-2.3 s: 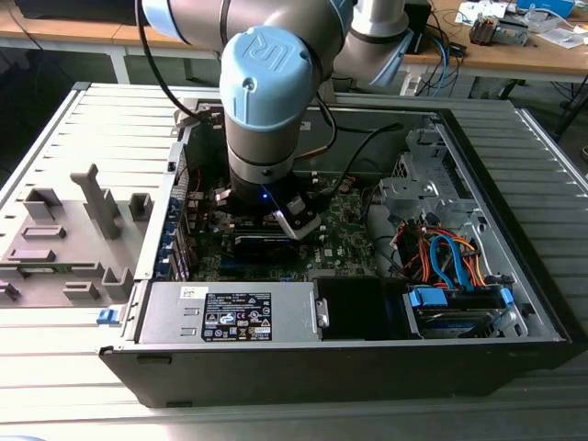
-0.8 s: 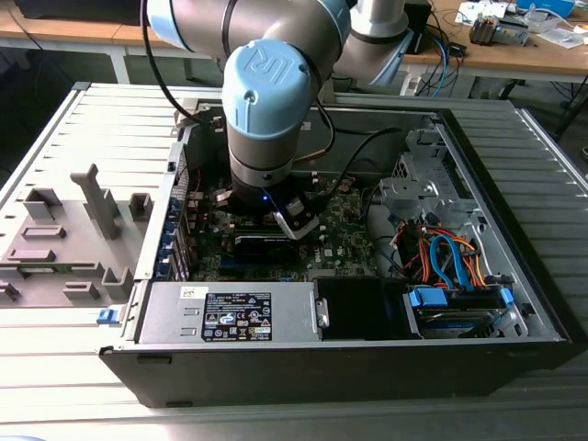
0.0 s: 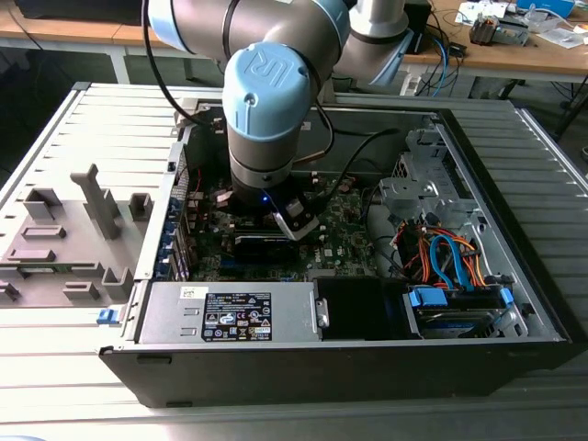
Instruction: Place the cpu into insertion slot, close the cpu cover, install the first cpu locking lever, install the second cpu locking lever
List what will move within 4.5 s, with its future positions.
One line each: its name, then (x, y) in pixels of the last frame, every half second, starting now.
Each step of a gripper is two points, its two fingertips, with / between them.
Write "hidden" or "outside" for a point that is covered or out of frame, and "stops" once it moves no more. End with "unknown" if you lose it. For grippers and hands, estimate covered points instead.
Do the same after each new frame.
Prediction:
gripper: (259, 220)/(258, 220) (259, 221)/(258, 221) (259, 219)/(258, 219) (263, 215)/(262, 215) (267, 209)/(267, 209) (267, 213)/(267, 213) (267, 214)/(267, 214) (268, 213)/(267, 213) (268, 210)/(267, 210) (268, 200)/(268, 200)

